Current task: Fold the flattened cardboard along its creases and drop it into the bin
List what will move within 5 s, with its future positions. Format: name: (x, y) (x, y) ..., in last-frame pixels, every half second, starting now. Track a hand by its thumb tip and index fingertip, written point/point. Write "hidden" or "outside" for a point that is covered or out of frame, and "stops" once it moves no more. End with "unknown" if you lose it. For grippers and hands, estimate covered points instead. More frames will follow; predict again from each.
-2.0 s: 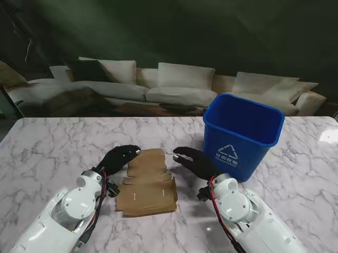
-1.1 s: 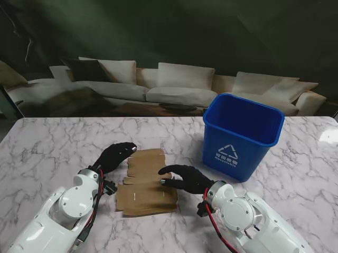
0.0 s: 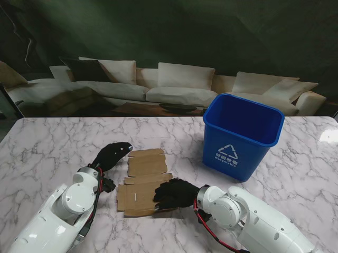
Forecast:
brown flattened cardboard: (147, 184) (147, 184) (147, 184) (146, 185) (146, 186) (145, 189) (145, 190) (146, 192) (145, 194) stops
left hand: (131, 148)/(130, 144) (136, 141)/(134, 138) (141, 141)/(139, 139) (147, 144)/(143, 143) (151, 146)/(147, 147) (153, 148)/(152, 152) (156, 150)/(156, 154) (156, 154)/(157, 158) (159, 148)/(162, 153) (161, 152)/(165, 156) (158, 160)/(160, 165)

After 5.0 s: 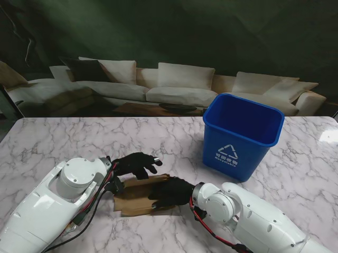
brown flattened cardboard: (144, 196) (145, 195) (148, 195) (150, 195) (150, 194) (149, 192) (149, 192) (149, 191) (148, 190) stops
left hand: (158, 159)/(161, 164) (153, 173)/(151, 181) (148, 182)/(147, 187) (146, 182)/(145, 186) (144, 182)/(142, 184) (143, 182)/(141, 187) (143, 182)/(141, 187) (143, 181)/(142, 182) (144, 178)/(144, 170) (151, 174)/(149, 161) (153, 174)/(151, 163)
right hand: (153, 207)/(149, 198) (153, 206)/(150, 197) (157, 203)/(153, 195) (161, 203)/(156, 197) (161, 201)/(159, 197) (166, 198)/(162, 191) (163, 203)/(158, 190) (159, 215)/(153, 201) (160, 214)/(155, 203) (158, 213)/(154, 201) (158, 211)/(154, 200)

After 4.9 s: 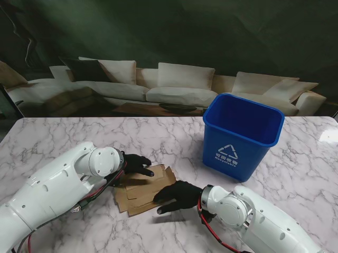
brown flattened cardboard: (146, 190) (145, 190) (145, 190) (144, 187) (141, 179) (140, 162) (148, 161) (152, 161) (155, 162) (158, 161) (163, 148)
left hand: (153, 174)/(151, 163) (156, 170)/(151, 162) (154, 173)/(153, 162) (150, 172)/(152, 160) (145, 164)/(148, 152) (140, 148)/(143, 135) (146, 147)/(150, 134) (148, 147)/(151, 132) (149, 150)/(148, 134) (150, 149)/(146, 135) (142, 141)/(140, 127)
right hand: (158, 211)/(154, 200) (157, 211)/(154, 200) (157, 210)/(154, 200) (158, 207)/(155, 196) (160, 201)/(157, 189) (162, 196)/(162, 190) (159, 185)/(167, 175) (155, 173)/(170, 164) (157, 164)/(171, 154) (158, 159)/(172, 148) (163, 146)/(177, 134)

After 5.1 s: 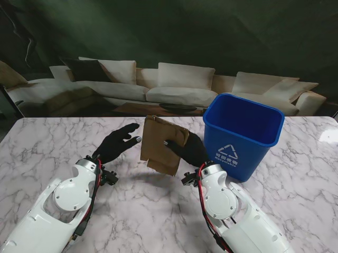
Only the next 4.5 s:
brown flattened cardboard: (164, 145) (182, 109) (232, 91) (244, 106) (238, 133) hidden hidden hidden hidden hidden
left hand: (140, 139)/(138, 125) (140, 142)/(140, 133) (141, 144)/(141, 137) (142, 145)/(142, 137) (143, 145)/(144, 139) (144, 145)/(144, 138) (146, 145)/(146, 138) (149, 150)/(149, 144) (150, 152)/(149, 147) (149, 154)/(149, 148)
right hand: (164, 143)/(178, 131) (183, 106)/(198, 91) (231, 88)/(246, 72) (245, 99)/(254, 83) (241, 105)/(242, 89) (223, 98)/(218, 77) (158, 132)/(152, 116) (154, 152)/(151, 144) (175, 157)/(174, 150) (177, 155)/(175, 148)

